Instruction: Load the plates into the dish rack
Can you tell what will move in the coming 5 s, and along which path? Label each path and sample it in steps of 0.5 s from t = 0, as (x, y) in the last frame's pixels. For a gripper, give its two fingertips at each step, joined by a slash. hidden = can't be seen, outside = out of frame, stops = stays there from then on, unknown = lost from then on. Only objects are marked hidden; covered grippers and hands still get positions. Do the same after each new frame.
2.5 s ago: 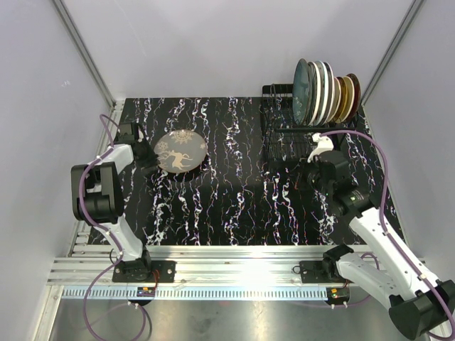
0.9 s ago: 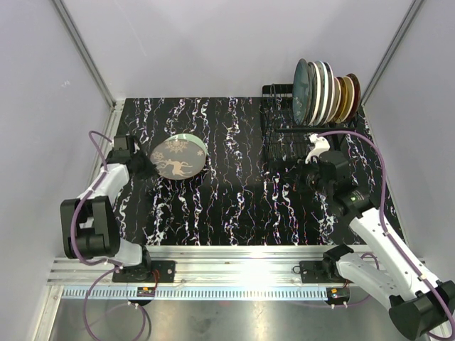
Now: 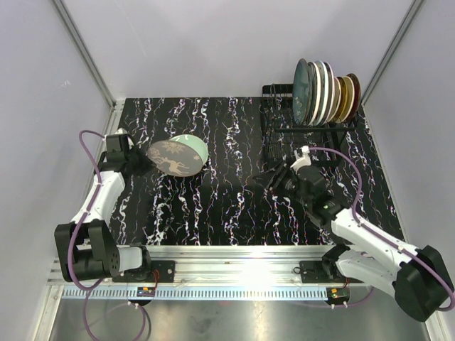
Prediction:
grey reindeer plate: (175, 158) (176, 157) (178, 156) (180, 156) (181, 156) (182, 154) (181, 152) (180, 156) (180, 165) (192, 169) (221, 133)
left gripper: (154, 163)/(154, 166) (159, 161)/(157, 165) (161, 161)/(159, 164) (162, 161)/(160, 164) (164, 161)/(162, 164) (166, 161)/(164, 164) (168, 159)/(163, 165) (171, 157)/(160, 167) (170, 157)/(158, 167) (168, 155)/(156, 165) (171, 153)/(160, 164)
right gripper: (253, 177)/(267, 190) (236, 175)/(247, 189) (218, 170)/(226, 184) (200, 166)/(206, 180) (194, 167)/(199, 180) (194, 166)/(199, 175) (195, 164)/(199, 170) (194, 168)/(199, 172) (194, 175)/(199, 179) (209, 174)/(214, 178) (236, 132)/(240, 137)

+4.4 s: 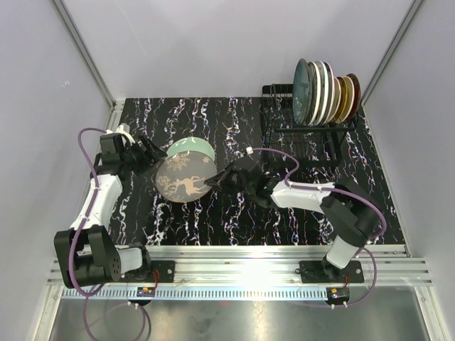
grey reindeer plate: (186, 176) (215, 140) (244, 103) (268, 75) hidden (282, 80) (284, 84) (288, 86) (292, 85) hidden hidden
left gripper: (167, 155)/(156, 166) (170, 153)/(159, 164) (173, 152)/(163, 163) (176, 151)/(166, 163) (176, 152)/(166, 164) (177, 152)/(167, 165) stops
right gripper: (204, 182)/(209, 185) (231, 140)/(235, 145) (257, 98)/(262, 105) (276, 67)/(282, 73) (275, 72)/(282, 74) (276, 81)/(283, 80) (279, 89)/(285, 88) (282, 92)/(289, 90) (287, 91)/(294, 91) (290, 94)/(296, 93) (291, 96)/(298, 96)

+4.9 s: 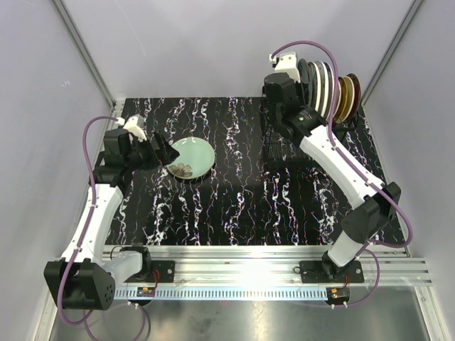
left gripper: (180, 153)/(168, 165) (180, 154)/(168, 165) (181, 154)/(168, 165) (180, 155)/(168, 165) (176, 156)/(165, 165) (171, 159)/(159, 168) (172, 162)/(158, 172) (182, 165)/(168, 176) (181, 167)/(173, 175) (179, 168)/(176, 172) (173, 167)/(170, 171)
right gripper: (291, 97)/(297, 96) (291, 95)/(301, 95) (289, 88)/(306, 88) (290, 78)/(310, 81) (308, 107)/(321, 114) (286, 164)/(294, 179) (277, 189)/(286, 204) (273, 194)/(286, 209) (272, 195)/(285, 208) (271, 195)/(284, 208) (268, 194)/(281, 208)

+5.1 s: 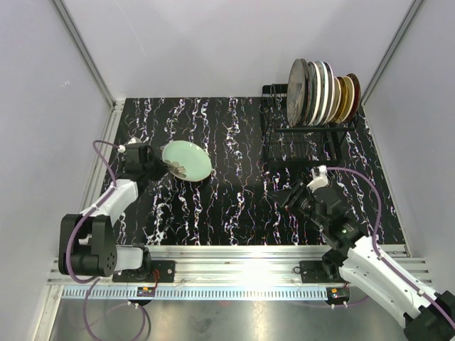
mint green flower plate: (187, 161) (188, 170) (200, 178) (212, 185) (220, 189) (224, 190) (233, 168) (243, 139) (252, 106) (264, 67) hidden
left gripper: (171, 167)/(168, 171) (173, 174)/(170, 177) (183, 181)/(179, 184) (193, 187)/(189, 189) (198, 189)/(194, 191) (202, 186)/(195, 192) (198, 177)/(191, 184) (192, 164)/(184, 174) (187, 152)/(178, 163) (189, 151)/(179, 163) (191, 152)/(181, 164)
right gripper: (267, 194)/(281, 207) (259, 196)/(273, 209) (250, 195)/(262, 208) (241, 194)/(252, 206) (234, 192)/(246, 202) (238, 195)/(243, 199) (246, 173)/(251, 178) (256, 144)/(262, 149) (266, 112)/(272, 118) (276, 64)/(281, 70) (269, 73)/(275, 72)

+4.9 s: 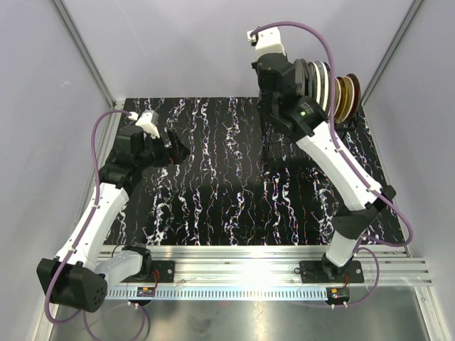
mint green flower plate: hidden (274, 69) (279, 80) hidden hidden hidden hidden hidden hidden hidden hidden
right gripper: (269, 72)/(275, 72) (270, 78)/(277, 77) (274, 87)/(281, 85) (277, 92)/(284, 91) (279, 93)/(286, 92) (281, 94)/(288, 92) (283, 94)/(290, 93) (285, 95)/(291, 94) (285, 96)/(291, 96) (284, 96)/(293, 96) (281, 90)/(298, 88)

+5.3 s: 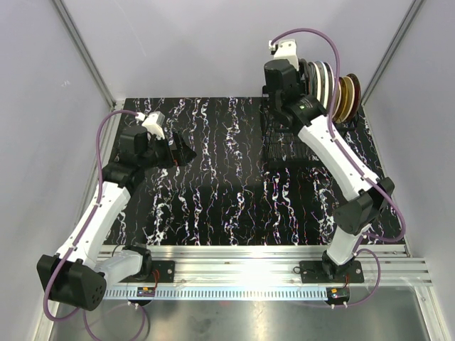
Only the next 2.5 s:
left gripper: (196, 155)/(184, 166) (196, 155)/(184, 166) (186, 151)/(178, 166) (174, 156)/(171, 173) (167, 162)/(167, 179) (166, 161)/(166, 179)
right gripper: (278, 79)/(302, 75) (270, 61)/(306, 56) (296, 103)/(298, 128) (315, 145)/(309, 167) (320, 156)/(311, 178) (319, 155)/(311, 178)

